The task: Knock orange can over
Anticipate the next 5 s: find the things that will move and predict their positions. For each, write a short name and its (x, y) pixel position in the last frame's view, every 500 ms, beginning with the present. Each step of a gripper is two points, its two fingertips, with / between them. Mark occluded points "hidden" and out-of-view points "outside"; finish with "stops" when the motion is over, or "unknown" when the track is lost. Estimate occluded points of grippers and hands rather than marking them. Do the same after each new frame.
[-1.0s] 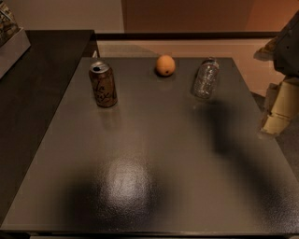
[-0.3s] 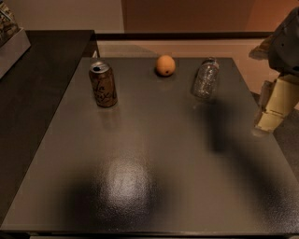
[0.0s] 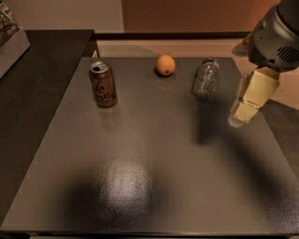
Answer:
orange soda can: (103, 84) (103, 84) (103, 84) (103, 84) (103, 84) (103, 84) (103, 84) (104, 84) (105, 82) (110, 79) (120, 74)
robot gripper: (235, 123)/(235, 51) (195, 111)/(206, 49) (164, 101)/(183, 50) (138, 95)/(162, 53) (117, 94)/(143, 57) (107, 94)/(133, 60) (98, 95)/(123, 63) (92, 93)/(113, 67) (93, 86)/(103, 71) (98, 82)/(108, 68) (107, 77)/(118, 63)

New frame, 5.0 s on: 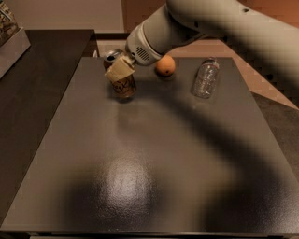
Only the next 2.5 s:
orange soda can: (120, 74) (132, 72) (137, 75) (135, 85) (133, 94) (132, 99)
robot gripper: (107, 77)/(118, 63) (122, 79)/(128, 60) (128, 87)/(130, 63) (130, 99)/(125, 74) (131, 110)/(122, 83) (132, 116)/(121, 89)

